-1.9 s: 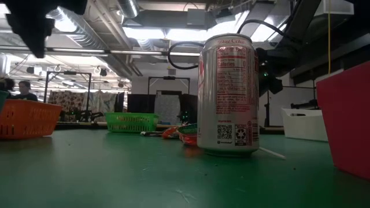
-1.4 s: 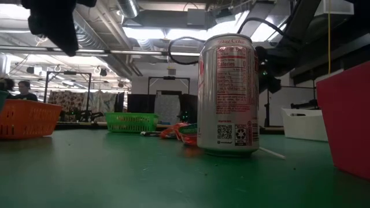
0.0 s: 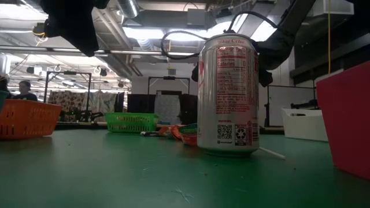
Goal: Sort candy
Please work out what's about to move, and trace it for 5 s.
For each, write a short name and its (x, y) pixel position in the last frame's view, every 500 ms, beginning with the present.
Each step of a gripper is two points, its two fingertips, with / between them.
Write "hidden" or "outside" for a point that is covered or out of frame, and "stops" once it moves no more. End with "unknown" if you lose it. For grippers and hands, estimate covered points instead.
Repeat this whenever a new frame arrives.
orange candy packet: (181, 132) (181, 132) (174, 124) (158, 105) (142, 85) (136, 81) (139, 107) (139, 116) stops
robot's left gripper: (93, 55)/(96, 50) (93, 55)/(96, 50) (93, 55)/(97, 50) (97, 54)/(100, 49) (113, 52)/(116, 47) (114, 52)/(117, 47) (116, 52)/(119, 48) (124, 66)/(129, 61) (156, 96)/(159, 93) (153, 134)/(154, 136) (154, 134)/(156, 136)
robot's right gripper: (182, 116)/(182, 122) (183, 128)/(183, 132) (183, 130)/(183, 131) (162, 103)/(162, 105) (139, 62)/(140, 62) (135, 82)/(137, 82) (140, 89)/(145, 89) (155, 61)/(159, 62) (201, 43)/(200, 47) (216, 53)/(214, 57) (221, 75)/(218, 79)

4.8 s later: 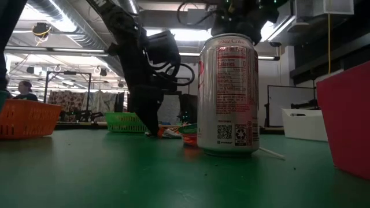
dark brown candy bar: (154, 134) (154, 134) (154, 134) (154, 134) (158, 131) (157, 112) (112, 80) hidden hidden hidden hidden
robot's left gripper: (154, 136)/(155, 138) (162, 128)/(164, 129) (159, 134)/(162, 136) (157, 141)/(158, 141) (161, 136)/(161, 136) (158, 116)/(158, 116) (113, 79)/(112, 76) outside outside outside outside
robot's right gripper: (219, 68)/(216, 73) (220, 74)/(217, 79) (220, 75)/(217, 79) (220, 75)/(217, 79) (220, 75)/(217, 79) (221, 75)/(218, 80) (228, 86)/(224, 90) (214, 66)/(207, 74) (195, 68)/(191, 70) (187, 104)/(184, 102) (182, 131)/(180, 126)

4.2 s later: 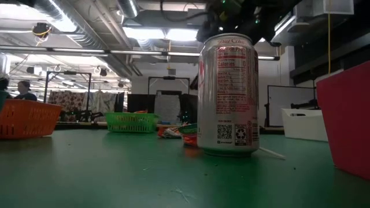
orange and white candy packet: (170, 133) (170, 132) (169, 132) (164, 125) (147, 86) (136, 75) (133, 92) (134, 110) (133, 114) stops
robot's left gripper: outside outside outside outside outside (5, 49)/outside (24, 52)/(9, 49) (37, 56)/(27, 53) (143, 73)/(140, 71) (174, 97)/(169, 91) (186, 120)/(180, 115)
robot's right gripper: (194, 83)/(191, 84) (184, 115)/(181, 113) (183, 135)/(181, 130) (178, 128)/(177, 128) (149, 80)/(150, 80) (143, 69)/(143, 69) (139, 78)/(139, 78) (143, 85)/(147, 84) (175, 58)/(177, 57) (213, 21)/(214, 24) (215, 20)/(216, 23)

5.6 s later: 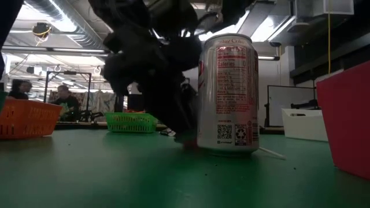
red and green candy packet: (193, 139) (199, 140) hidden hidden hidden (258, 5) hidden hidden hidden hidden hidden
blue lollipop with white stick: (260, 149) (260, 149) (263, 146) (266, 143) stops
robot's left gripper: (197, 134)/(190, 134) (196, 150)/(194, 151) (202, 139)/(202, 139) (212, 112)/(212, 112) (231, 70)/(231, 70) outside outside outside outside outside outside
robot's right gripper: (213, 27)/(213, 30) (218, 30)/(218, 33) (239, 30)/(238, 34) (246, 30)/(244, 35) (265, 41)/(262, 45) (261, 42)/(259, 46) (258, 40)/(256, 44) (250, 36)/(249, 40) (250, 35)/(248, 40) (251, 36)/(249, 40) (246, 47)/(243, 49)

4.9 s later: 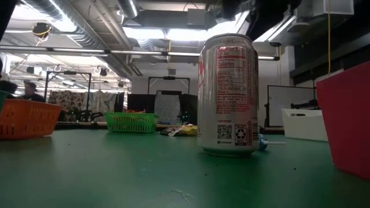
blue wrapped candy: hidden hidden hidden hidden hidden hidden hidden (302, 85) (309, 100) hidden hidden
robot's left gripper: outside outside (178, 34)/(179, 28) (181, 31)/(182, 24) (181, 30)/(182, 24) (180, 34)/(182, 28) (180, 44)/(183, 41) (179, 48)/(182, 45) (179, 48)/(182, 46) (179, 49)/(181, 47) (174, 58)/(180, 54)
robot's right gripper: (248, 40)/(245, 43) (228, 81)/(226, 81) (218, 115)/(215, 114) (217, 133)/(213, 130) (220, 137)/(216, 136) (219, 135)/(218, 135) (239, 97)/(239, 97) (305, 82)/(305, 82) (325, 81)/(325, 81) (322, 82)/(321, 81) (307, 82)/(308, 82)

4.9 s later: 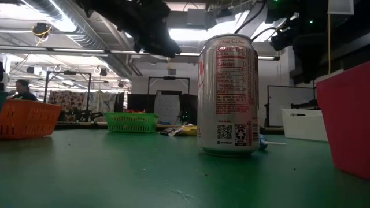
brown and silver candy packet: (171, 132) (171, 132) (171, 132) (170, 132) (167, 131) (164, 129) (159, 80) (17, 84) hidden hidden hidden
robot's left gripper: (176, 55)/(181, 52) (173, 83)/(181, 81) (168, 123)/(177, 122) (166, 134)/(175, 134) (159, 141)/(163, 141) (162, 133)/(163, 133) (158, 81)/(158, 81) outside outside outside (8, 75)/outside
robot's right gripper: (308, 82)/(309, 82) (292, 80)/(295, 81) (286, 79)/(289, 81) (286, 79)/(289, 81) (286, 79)/(289, 81) (283, 78)/(286, 80) (276, 75)/(279, 79) (267, 72)/(271, 77) (242, 62)/(244, 69) (237, 93)/(234, 98) (238, 132)/(234, 131)

